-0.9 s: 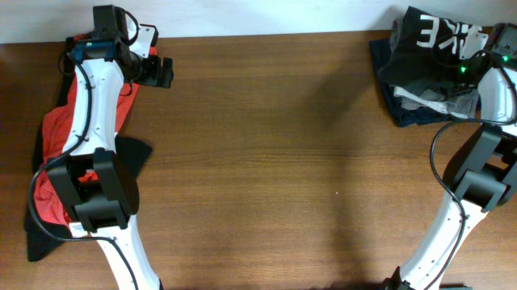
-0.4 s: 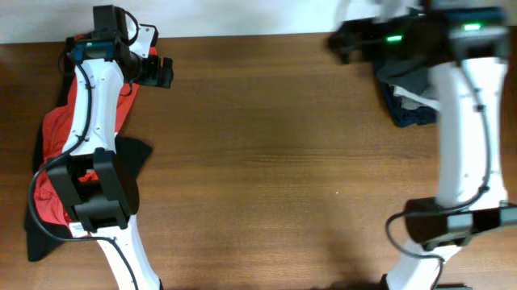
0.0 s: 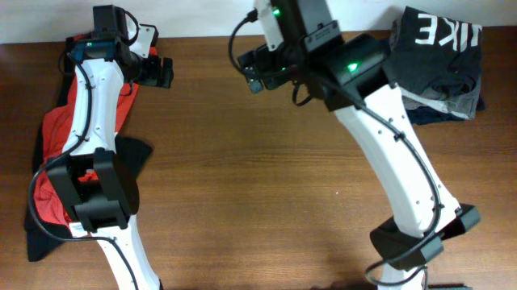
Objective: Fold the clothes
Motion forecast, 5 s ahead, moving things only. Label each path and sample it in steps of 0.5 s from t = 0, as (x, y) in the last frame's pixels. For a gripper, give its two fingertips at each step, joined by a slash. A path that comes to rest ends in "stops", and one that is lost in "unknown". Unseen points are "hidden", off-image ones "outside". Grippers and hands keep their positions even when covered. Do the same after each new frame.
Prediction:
robot's left gripper: (135, 71)/(171, 76) (135, 71)/(172, 75) (135, 71)/(172, 76) (135, 71)/(172, 76) (134, 55)/(172, 60) (121, 69)/(167, 78) (127, 145)/(173, 152) (126, 171)/(172, 175) (128, 183)/(173, 186) stops
robot's right gripper: (247, 67)/(289, 44) (360, 119)/(406, 109) (360, 180)/(403, 174) stops

